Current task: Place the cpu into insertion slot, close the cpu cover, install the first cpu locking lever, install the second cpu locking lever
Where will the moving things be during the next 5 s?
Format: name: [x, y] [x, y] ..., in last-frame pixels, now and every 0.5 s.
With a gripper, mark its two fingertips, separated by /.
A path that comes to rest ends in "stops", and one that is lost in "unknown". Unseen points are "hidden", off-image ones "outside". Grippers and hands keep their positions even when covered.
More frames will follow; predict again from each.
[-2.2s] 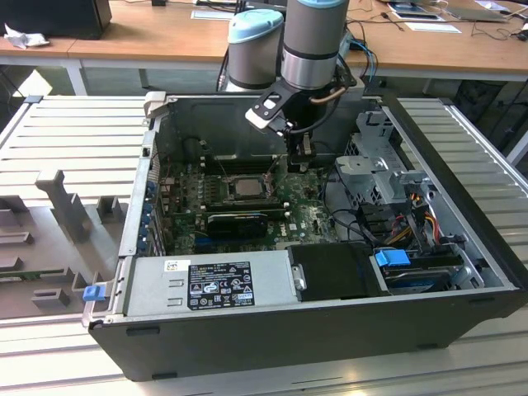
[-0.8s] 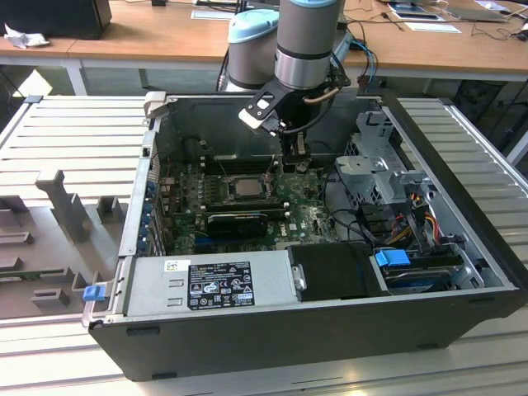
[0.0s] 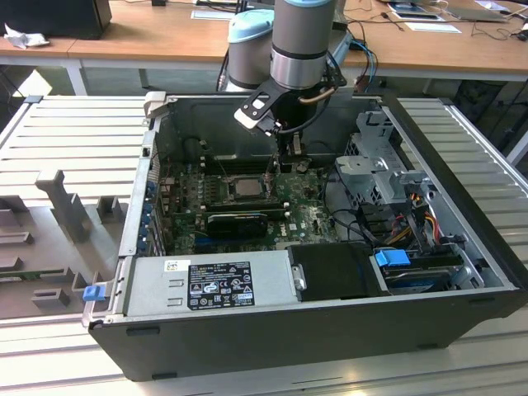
metal cpu locking lever: [269, 167] [267, 167] [264, 167] [260, 167] [255, 171] [250, 174] [247, 177] stops
gripper: [284, 173]/[284, 172] [281, 173]/[281, 172] [278, 173]/[278, 172] [277, 173]/[277, 173] [275, 173]/[275, 173] [272, 178]/[272, 178] [270, 181]/[270, 180] [265, 182]/[265, 182] [251, 184]/[251, 184] [243, 185]/[243, 185] [242, 188]/[242, 188]

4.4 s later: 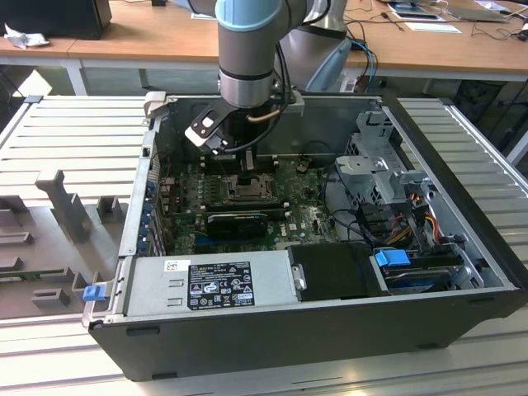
gripper: [244, 185]/[244, 185] [242, 187]/[242, 187] [243, 189]/[243, 189] [245, 189]/[245, 188] [246, 184]/[246, 184] [250, 184]/[250, 184] [252, 184]/[252, 183] [252, 182]/[252, 181] stops

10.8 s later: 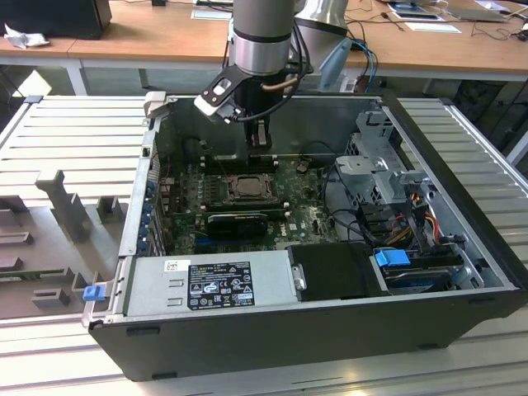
gripper: [254, 165]/[254, 164] [254, 162]/[254, 162] [254, 160]/[254, 160] [254, 158]/[254, 158] [254, 154]/[254, 154] [255, 150]/[255, 150] [255, 144]/[255, 144] stops

